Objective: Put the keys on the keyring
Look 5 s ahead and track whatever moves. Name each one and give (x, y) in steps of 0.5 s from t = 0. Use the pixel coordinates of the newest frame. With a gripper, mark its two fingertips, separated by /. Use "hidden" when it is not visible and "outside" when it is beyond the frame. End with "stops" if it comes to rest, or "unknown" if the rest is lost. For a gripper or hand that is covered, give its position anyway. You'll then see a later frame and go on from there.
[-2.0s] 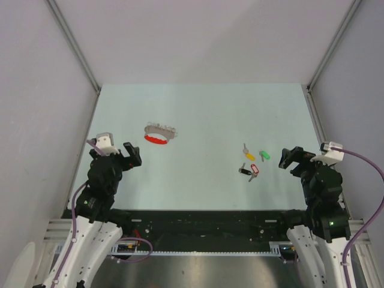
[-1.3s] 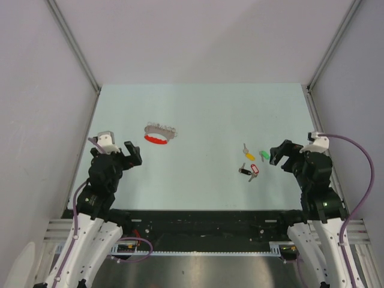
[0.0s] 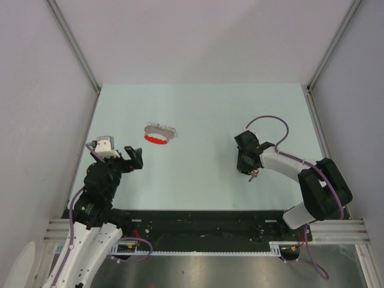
key with black tag: (244, 170) (237, 166) (230, 161) (226, 151) (221, 145) (218, 149) (215, 152) (214, 154) (214, 155) (209, 155) (207, 157)
robot's left gripper: (119, 150)/(140, 148) (119, 150)/(141, 148) (142, 150)/(161, 153) (178, 144)/(194, 155) (196, 131)/(206, 146) (210, 142)/(212, 153) (213, 150)/(214, 157) (215, 151)/(215, 155) (214, 153)/(214, 153) (207, 152)/(207, 152) (205, 155)/(205, 155)
robot's right gripper: (240, 169)/(242, 169) (241, 168)/(241, 168) (230, 157)/(230, 157) (224, 138)/(224, 138) (222, 138)/(222, 138) (218, 142)/(218, 142) (215, 146)/(215, 146) (215, 147)/(215, 147) (214, 148)/(214, 148) (220, 148)/(222, 143) (209, 156)/(211, 152)

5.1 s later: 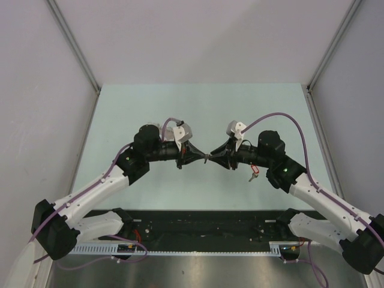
key with black tag: (207, 158) (207, 159) (206, 160) (221, 164) (238, 170) (232, 171) (229, 166) (235, 173) (234, 180) (225, 169) (224, 164)
robot's left gripper: (205, 156)/(205, 156) (206, 158)/(206, 158) (206, 158)/(206, 158) (188, 137)/(199, 155) (149, 138)/(170, 148) (139, 137)/(161, 145) (136, 138)/(158, 145) stops
robot's right gripper: (209, 157)/(210, 153) (208, 157)/(209, 155) (207, 156)/(207, 156) (218, 159)/(218, 159) (239, 167)/(239, 167) (234, 167)/(234, 167) (229, 161)/(229, 161) (237, 173)/(237, 173) (235, 180)/(235, 180) (226, 167)/(226, 167) (225, 164)/(225, 164)

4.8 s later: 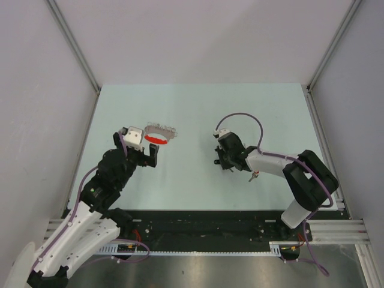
key with black tag: (223, 164) (226, 163) (227, 160) (231, 169) (232, 172) (229, 168) (229, 166) stops
robot's left gripper: (136, 139)/(158, 146) (136, 139)/(158, 146) (136, 139)/(158, 146) (136, 139)/(158, 146) (137, 139)/(159, 146) (138, 139)/(160, 147) (138, 139)/(160, 147) (139, 139)/(160, 147) (140, 139)/(161, 147) (148, 142)/(168, 144) (158, 132)/(171, 129)
robot's right gripper: (223, 163)/(223, 163) (228, 161)/(228, 161) (226, 158)/(226, 158) (233, 167)/(233, 167) (233, 171)/(233, 171) (230, 167)/(230, 167) (229, 163)/(229, 163) (232, 165)/(232, 165) (229, 159)/(238, 157) (232, 150)/(250, 147) (233, 157)/(250, 154)

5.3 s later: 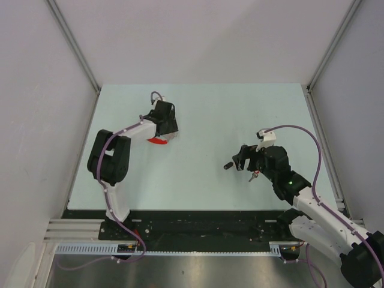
metal keyring holder with red handle: (161, 134) (164, 146) (167, 157) hidden hidden hidden (171, 172) (171, 168) (172, 166) stops
robot's left gripper: (162, 132)/(174, 129) (167, 143)/(179, 140) (169, 171)/(183, 171) (167, 172)/(180, 172) (165, 177)/(178, 178) (178, 180)/(189, 182) (175, 171)/(186, 172) (178, 182)/(183, 183) (181, 182)/(184, 183) (181, 181)/(181, 181) (179, 169)/(179, 169)
robot's right gripper: (234, 157)/(251, 154) (234, 157)/(251, 154) (229, 161)/(245, 156) (221, 168)/(234, 162) (216, 172)/(228, 167) (216, 172)/(228, 167) (209, 181)/(218, 175) (209, 179)/(217, 175) (211, 177)/(220, 173) stops

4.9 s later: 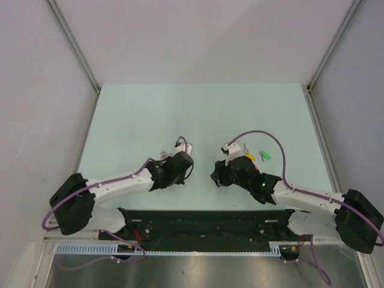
metal keyring holder with red handle: (171, 163) hidden (188, 165) (190, 164) (192, 164) (196, 172) (202, 178) (199, 176) (202, 174) (207, 162) (211, 150)
robot's left gripper: (180, 175)/(180, 175) (175, 157)/(175, 157) (178, 148)/(178, 148) (189, 156)/(189, 156) (191, 158)/(191, 158) (191, 160)/(191, 160) (195, 163)/(195, 163) (197, 166)/(197, 166) (193, 160)/(196, 163) (177, 132)/(190, 140) (187, 115)/(198, 125)
robot's right gripper: (211, 175)/(220, 172) (209, 172)/(217, 168) (206, 167)/(213, 160) (203, 165)/(209, 158) (199, 165)/(203, 158) (200, 161)/(203, 155) (200, 166)/(201, 161) (197, 166)/(198, 163) (197, 162)/(197, 162) (200, 141)/(200, 141) (212, 129)/(212, 129)

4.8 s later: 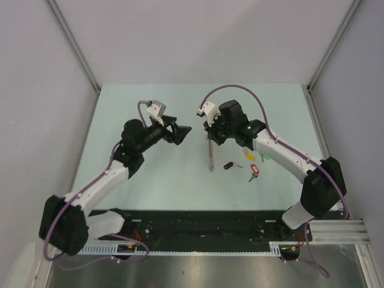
metal keyring holder with red handle: (211, 153) (212, 147) (213, 139) (213, 132) (211, 130) (210, 131) (209, 133) (205, 132) (209, 135) (208, 135) (205, 127)
robot's left gripper: (177, 119)/(191, 127) (197, 113)/(203, 128) (201, 114)/(204, 125) (202, 113)/(203, 117) (205, 115)/(206, 120) (205, 116)/(206, 121) (205, 115)/(206, 117) (207, 118)/(207, 118) stops
robot's right gripper: (209, 136)/(209, 136) (211, 129)/(211, 129) (204, 121)/(204, 121) (206, 114)/(206, 114) (206, 115)/(206, 115) (206, 116)/(206, 116) (206, 117)/(206, 117) (207, 118)/(207, 118) (207, 119)/(207, 119) (207, 119)/(207, 119) (206, 117)/(210, 105)

